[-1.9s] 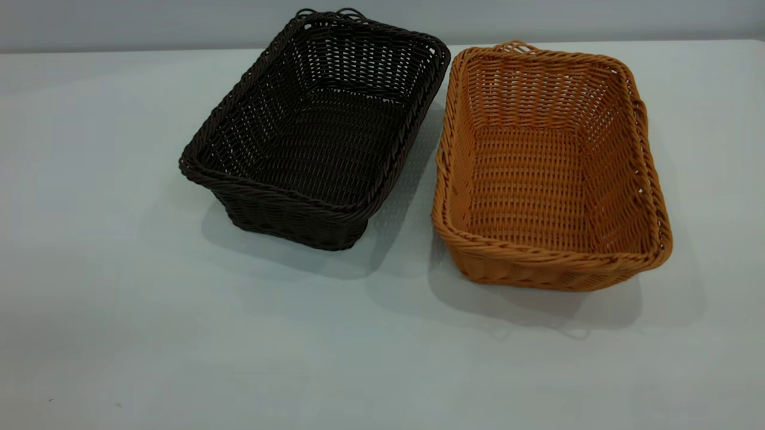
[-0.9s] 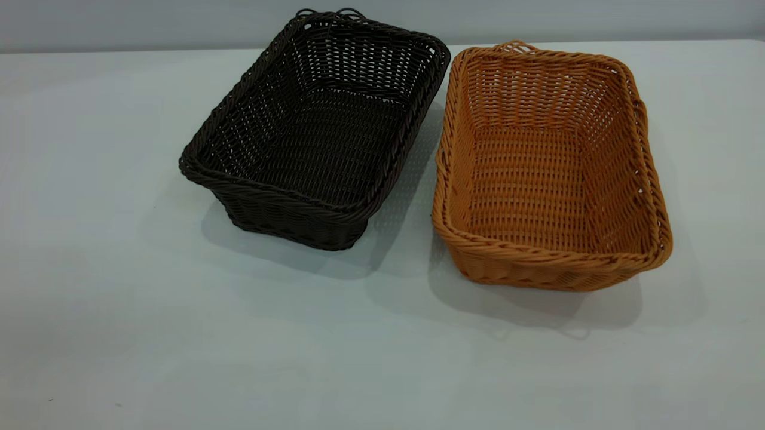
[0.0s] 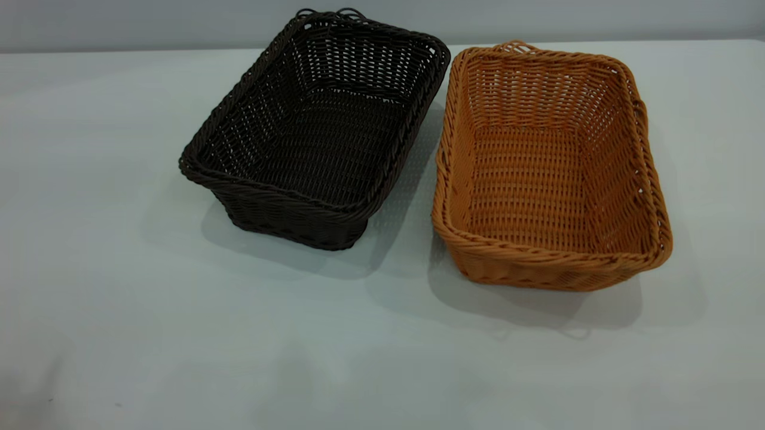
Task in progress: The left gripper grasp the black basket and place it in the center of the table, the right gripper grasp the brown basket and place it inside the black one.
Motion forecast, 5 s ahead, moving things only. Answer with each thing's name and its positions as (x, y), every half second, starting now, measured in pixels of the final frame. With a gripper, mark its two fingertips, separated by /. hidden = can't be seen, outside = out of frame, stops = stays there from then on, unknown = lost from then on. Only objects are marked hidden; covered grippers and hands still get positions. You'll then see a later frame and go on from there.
black wicker basket: (316, 130) (316, 130) (316, 130) (316, 130) (306, 115) (270, 54) (267, 63) (266, 66) (281, 88) (316, 135) (360, 196)
brown wicker basket: (550, 168) (550, 168) (550, 168) (550, 168) (550, 168) (550, 168) (548, 166) (559, 137) (654, 58) (708, 7) (682, 12)
robot's left gripper: outside outside (195, 31)/(237, 36) (245, 70)/(282, 76) (270, 87)/(278, 89) outside outside outside outside (364, 38)/(365, 43) (409, 117)/(409, 129)
robot's right gripper: outside outside outside outside (736, 50)/outside (571, 217)/(611, 288) (520, 224)/(543, 285) (528, 232)/(534, 247) (666, 140)/(668, 146) (762, 25)/(762, 32) (760, 23)/(760, 31)

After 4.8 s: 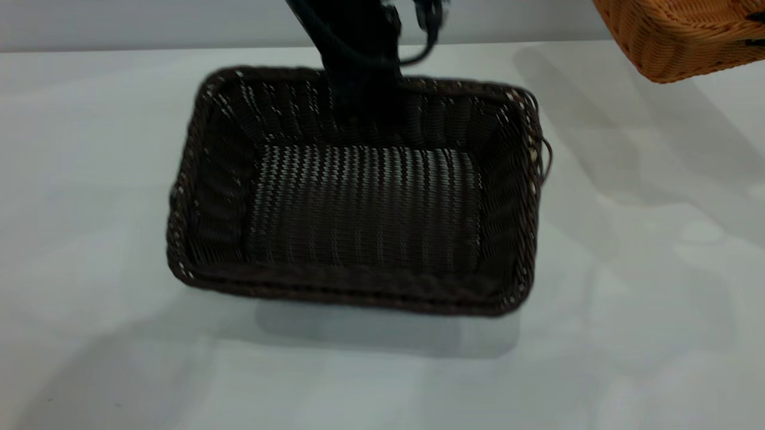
black wicker basket: (357, 191) (365, 205) (369, 213) (369, 213) (366, 213) stops
brown wicker basket: (696, 7) (661, 19) (552, 57) (393, 129) (342, 162) (345, 164) (357, 164) (360, 167) stops
robot's left gripper: (400, 103)/(400, 108) (402, 70)/(409, 104) outside outside outside outside outside outside outside outside outside
robot's right gripper: (762, 23)/(762, 31) (752, 36)/(753, 44) (710, 72)/(712, 79) (555, 164)/(560, 170) (538, 184)/(543, 189) (536, 136)/(543, 141) (531, 120)/(536, 123) (516, 108)/(551, 129) outside outside outside

